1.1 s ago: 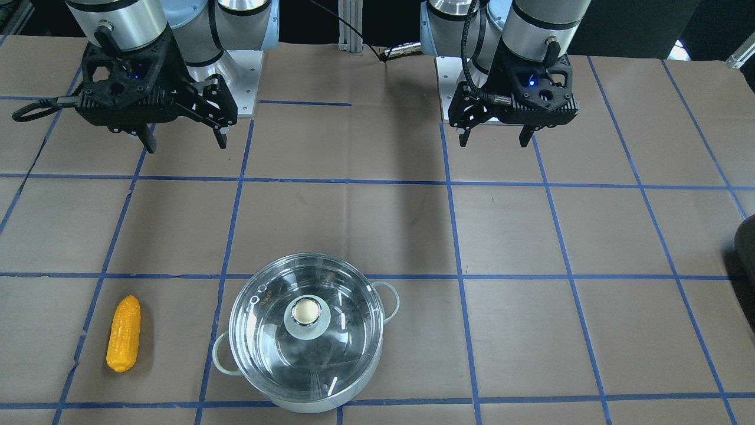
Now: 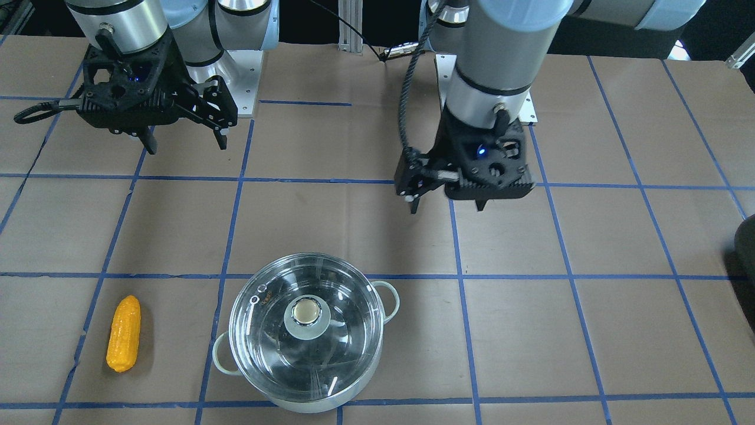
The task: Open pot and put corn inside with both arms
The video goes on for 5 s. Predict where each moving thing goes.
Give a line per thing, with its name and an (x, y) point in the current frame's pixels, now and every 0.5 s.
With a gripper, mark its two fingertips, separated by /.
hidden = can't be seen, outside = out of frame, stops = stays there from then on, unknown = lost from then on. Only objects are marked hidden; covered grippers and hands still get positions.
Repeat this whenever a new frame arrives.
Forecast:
yellow corn cob: (124, 333) (124, 333) (124, 333) (124, 333) (109, 321) (93, 307) (179, 317) (269, 327) (318, 334) stops
glass pot lid: (307, 323) (307, 323) (307, 323) (307, 323) (307, 323) (307, 323) (388, 321) (474, 318) (526, 321) (536, 333) (536, 339)
robot's left gripper: (476, 205)/(416, 208) (378, 284)/(318, 290) (348, 313)/(290, 321) (340, 316)/(283, 324) (331, 317)/(287, 323) (319, 314)/(288, 318) (375, 291)/(341, 293) (513, 307)/(483, 308) (543, 321)/(518, 321) (555, 327)/(530, 328) (569, 329)/(528, 331)
robot's right gripper: (223, 149)/(159, 153) (164, 186)/(101, 188) (132, 295)/(81, 299) (148, 334)/(107, 338) (139, 337)/(120, 339) (113, 311)/(90, 313) (180, 288)/(156, 291) (309, 311)/(287, 314) (329, 331)/(308, 334) (325, 335)/(306, 337) (334, 330)/(289, 336)

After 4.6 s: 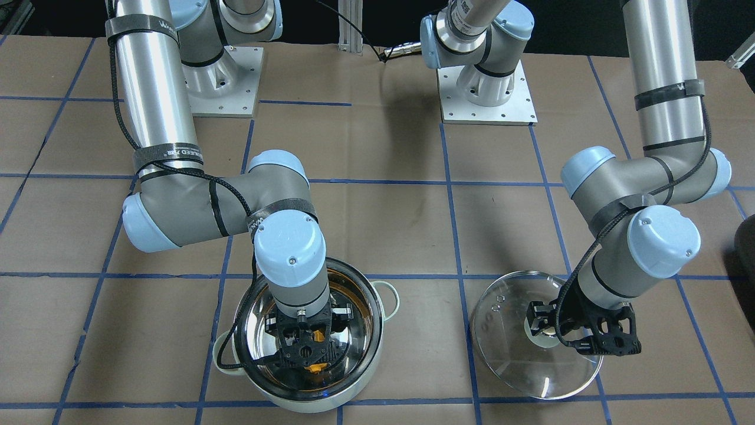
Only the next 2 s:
robot's left gripper: (557, 330)/(532, 330) (567, 322)/(522, 325) (552, 240)/(498, 243) (554, 168)/(497, 169) (552, 159)/(495, 159)
robot's right gripper: (326, 335)/(305, 338) (332, 322)/(277, 329) (259, 217)/(195, 223) (218, 133)/(157, 136) (213, 130)/(151, 130)

